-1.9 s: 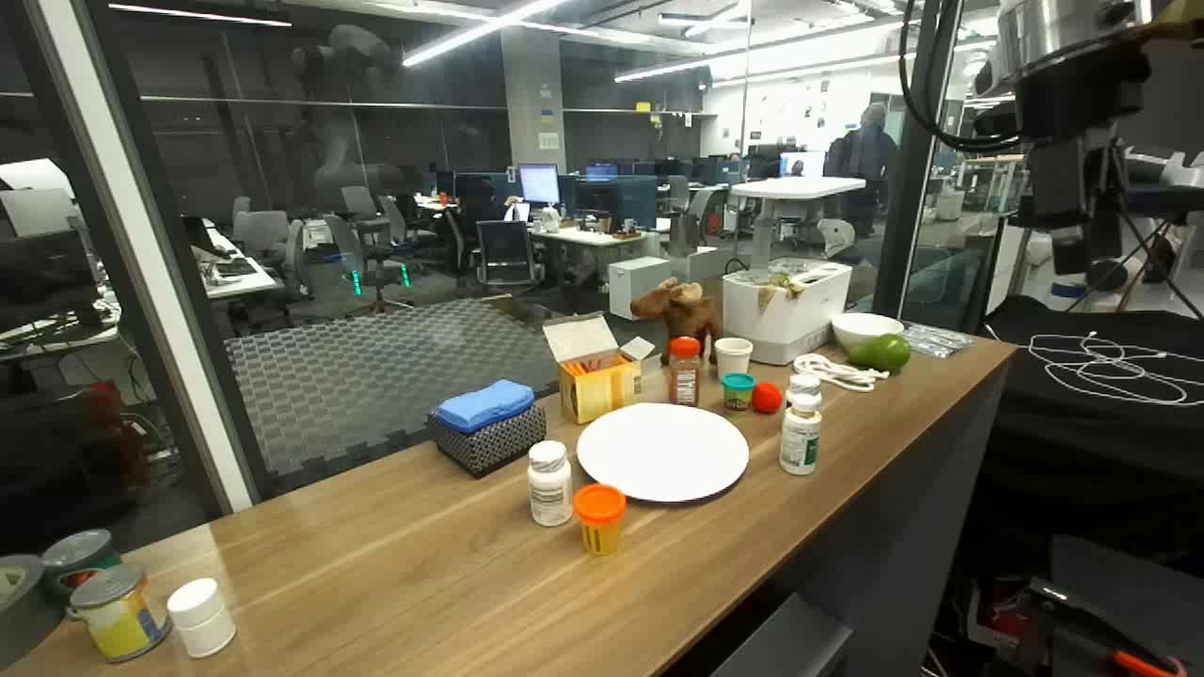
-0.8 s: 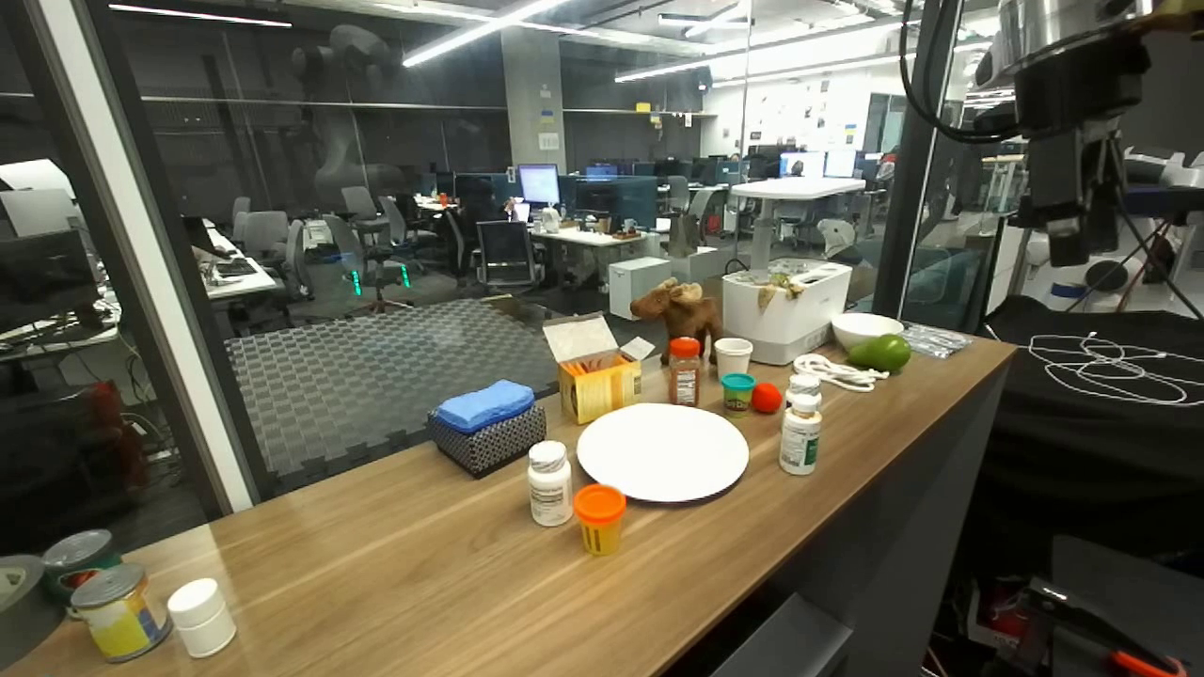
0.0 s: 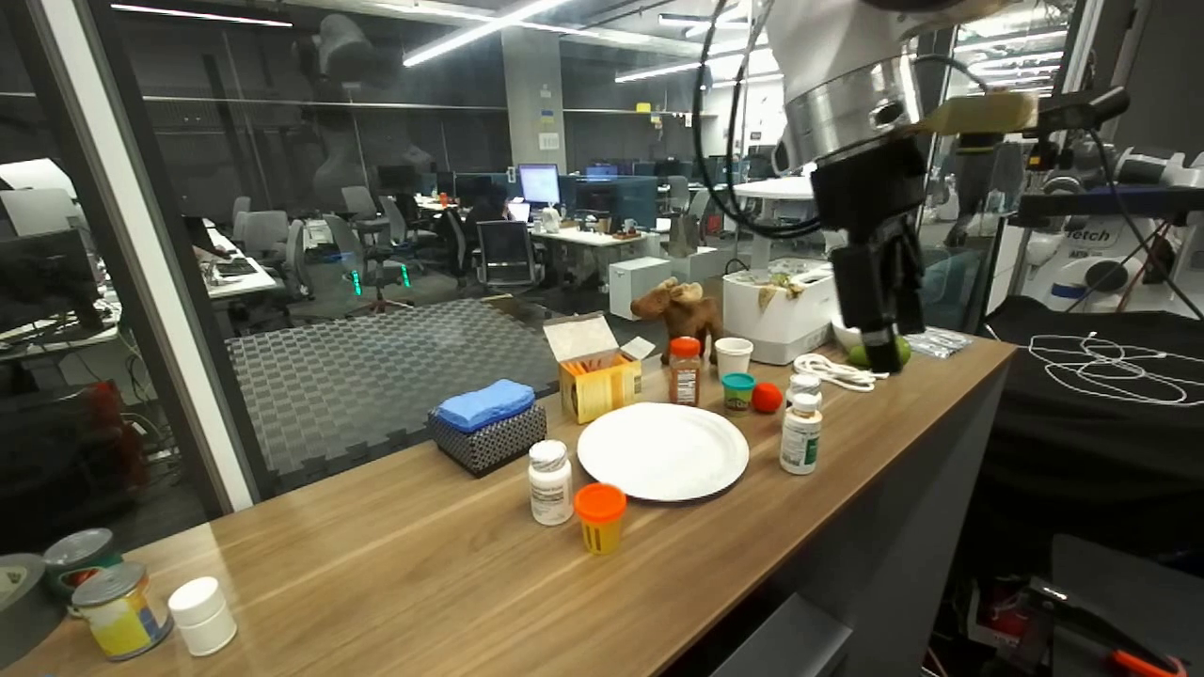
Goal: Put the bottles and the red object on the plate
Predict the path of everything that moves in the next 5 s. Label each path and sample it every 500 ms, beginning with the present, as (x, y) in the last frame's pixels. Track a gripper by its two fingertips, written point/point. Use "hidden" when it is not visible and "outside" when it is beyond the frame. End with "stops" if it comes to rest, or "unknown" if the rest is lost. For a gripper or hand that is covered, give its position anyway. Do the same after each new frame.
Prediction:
white pill bottle: (549, 483) (549, 483) (549, 483) (549, 483) (549, 483) (554, 464) (560, 443) (573, 415) (609, 415) (619, 438) (619, 438)
gripper: (907, 335)/(884, 371) (761, 402)/(702, 440) (641, 447)/(568, 479) (587, 467)/(510, 503) (581, 451)/(509, 484) (573, 466)/(530, 486) (573, 453)/(537, 469) (594, 399)/(559, 413) (631, 405)/(598, 419) (638, 424)/(605, 438) (655, 410)/(599, 429)

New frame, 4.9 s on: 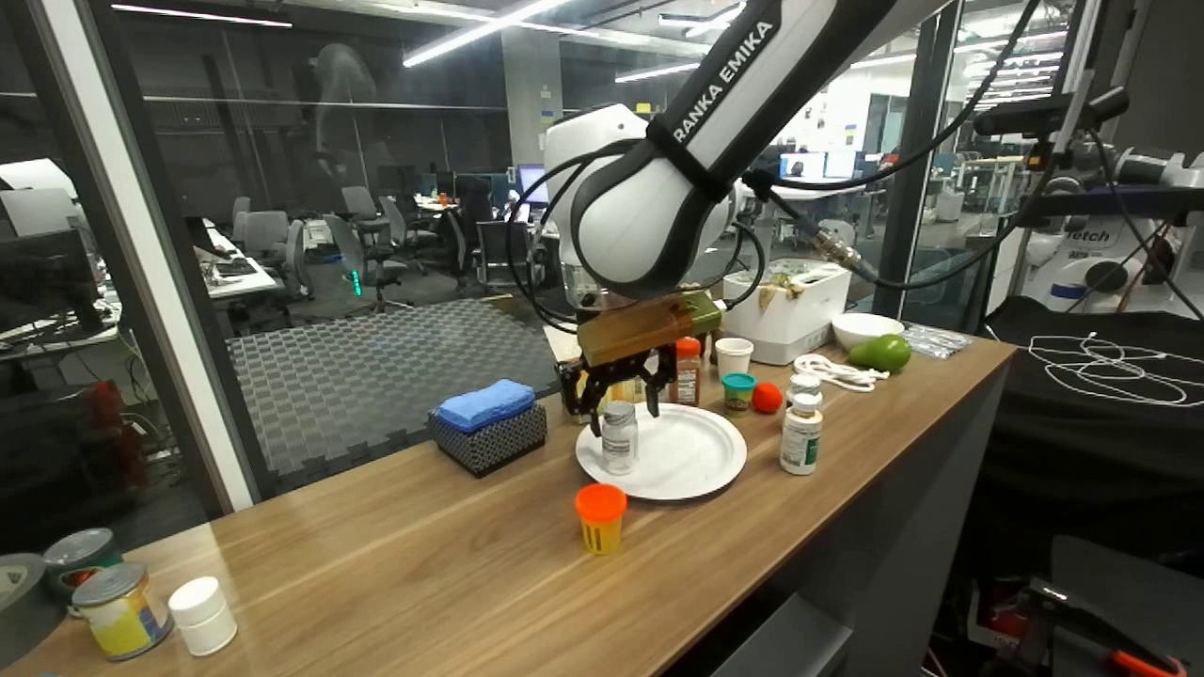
yellow tub with orange lid: (600, 519) (600, 519) (600, 519) (600, 519) (600, 519) (600, 519) (600, 519) (603, 518) (606, 512) (605, 479) (636, 434)
gripper: (650, 415)/(600, 433) (674, 376)/(605, 399) (668, 435)/(583, 456) (688, 534)/(607, 582) (678, 520)/(603, 568) (655, 524)/(581, 569) (636, 510)/(562, 548) (639, 500)/(569, 534) (632, 513)/(593, 531) (622, 492)/(583, 509) (656, 419)/(619, 430)

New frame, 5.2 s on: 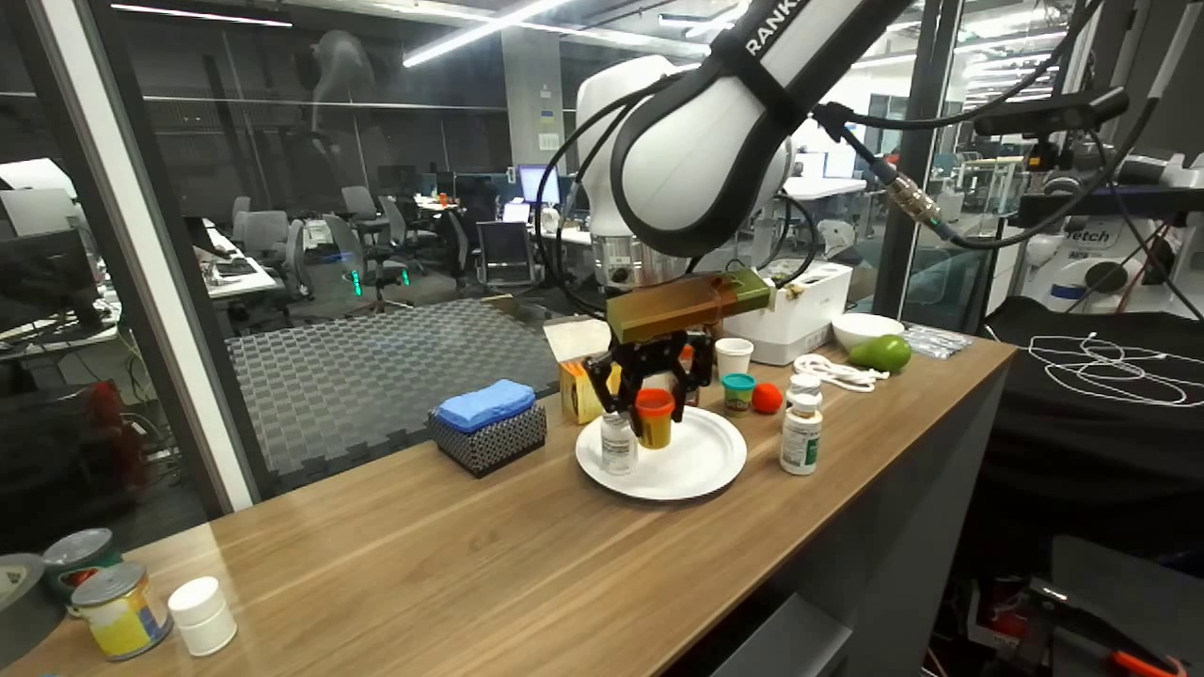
white pill bottle: (619, 438) (619, 438) (619, 437) (624, 434) (638, 434) (649, 434) stops
yellow tub with orange lid: (655, 418) (677, 451) (676, 462) (670, 463) stops
white plate: (660, 451) (660, 451) (661, 450) (667, 450) (683, 456) (696, 461) stops
gripper: (674, 422)/(638, 433) (702, 457)/(665, 469) (697, 465)/(660, 475) (691, 471)/(654, 480) (677, 465)/(641, 473) (683, 463)/(647, 471) (694, 462)/(640, 475) (711, 402)/(645, 418) (746, 347)/(683, 365) (765, 366)/(711, 388) (760, 371)/(704, 386)

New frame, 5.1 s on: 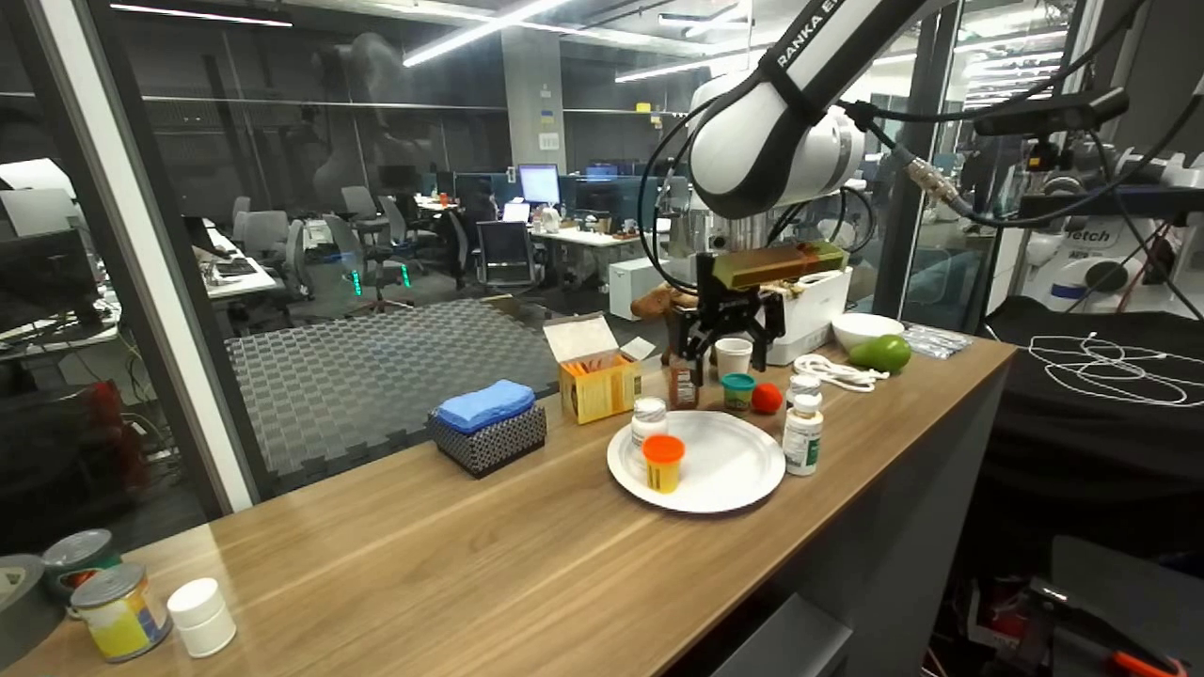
spice bottle with red cap: (685, 374) (685, 374) (685, 374) (689, 372) (689, 364) (679, 331) (681, 356) (694, 410) stops
gripper: (757, 371)/(700, 385) (733, 367)/(676, 375) (725, 357)/(670, 362) (706, 360)/(677, 362) (708, 352)/(679, 354) (695, 313)/(665, 317) (697, 351)/(664, 359) (711, 388)/(679, 398) (712, 393)/(679, 399) (707, 388)/(674, 391) (713, 388)/(666, 392)

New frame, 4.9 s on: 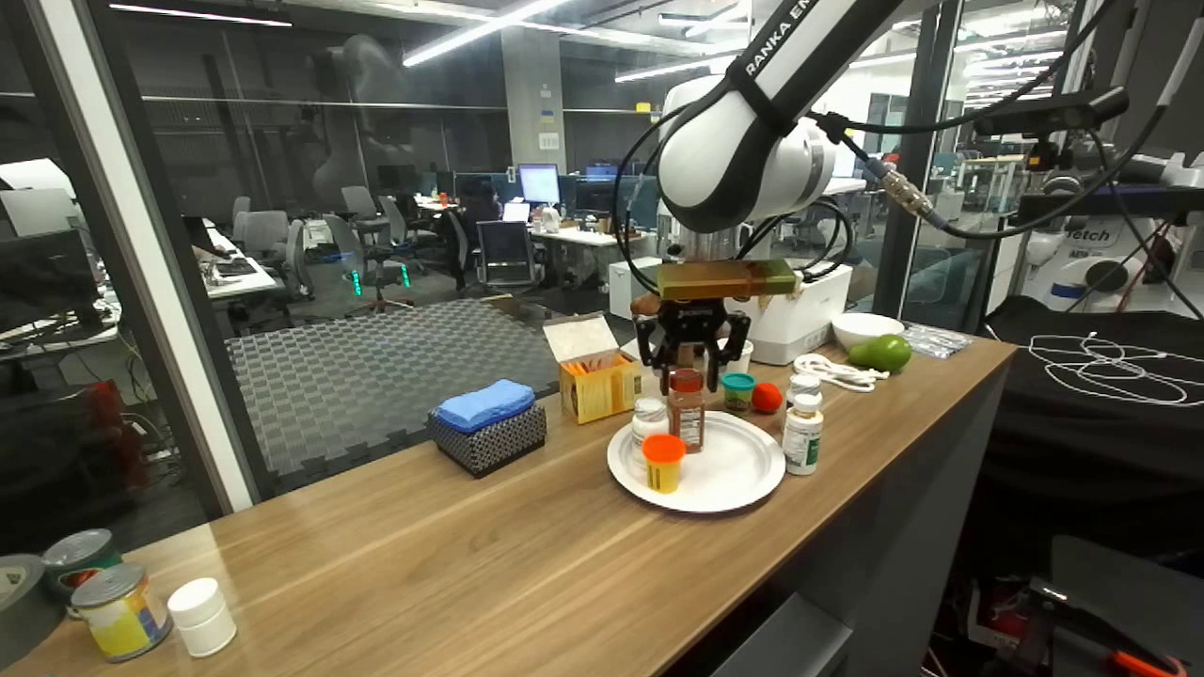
white bottle with green label: (801, 434) (801, 434) (801, 434) (801, 434) (801, 434) (801, 434) (801, 434) (796, 417) (779, 404) (745, 423) (725, 425)
gripper: (710, 390)/(667, 394) (749, 342)/(686, 351) (823, 323)/(757, 342) (864, 382)/(804, 405) (853, 409)/(797, 432) (840, 405)/(785, 425) (817, 408)/(785, 419) (809, 397)/(792, 404) (784, 361)/(766, 367) (751, 390)/(732, 396) (732, 401)/(713, 407)

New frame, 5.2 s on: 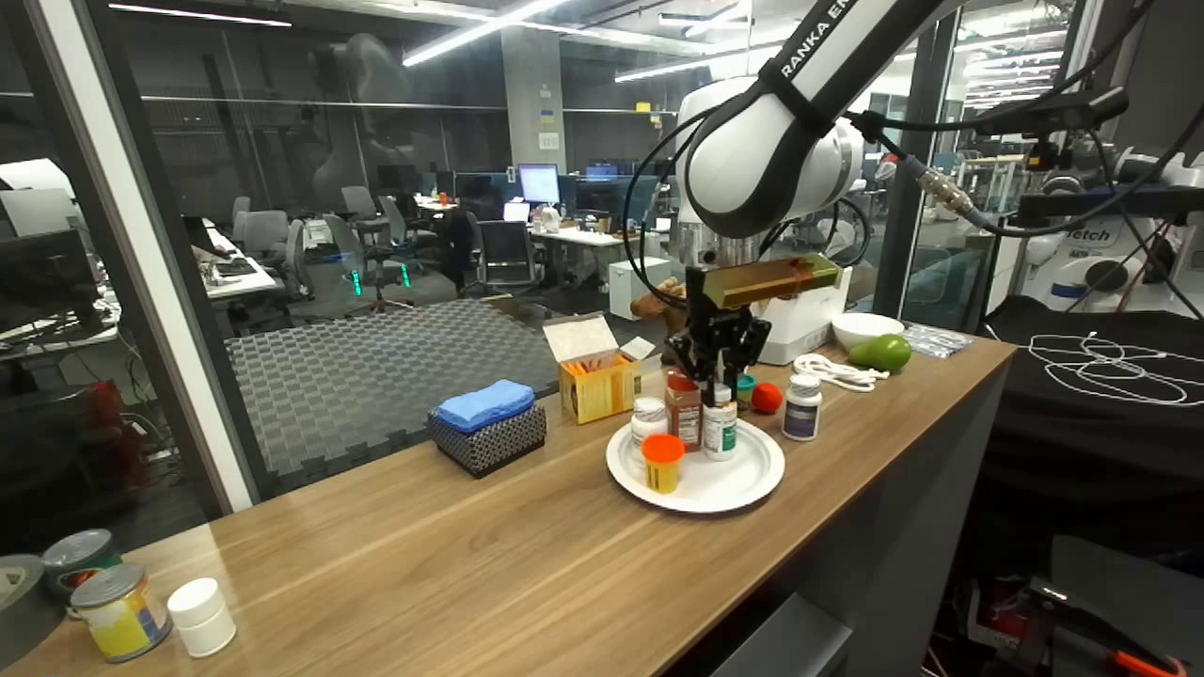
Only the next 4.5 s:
gripper: (729, 399)/(710, 405) (736, 395)/(707, 403) (762, 360)/(704, 374) (806, 330)/(749, 348) (835, 361)/(778, 384) (853, 377)/(796, 398) (839, 396)/(802, 406) (813, 393)/(807, 394) (824, 387)/(797, 394) (830, 365)/(775, 380)

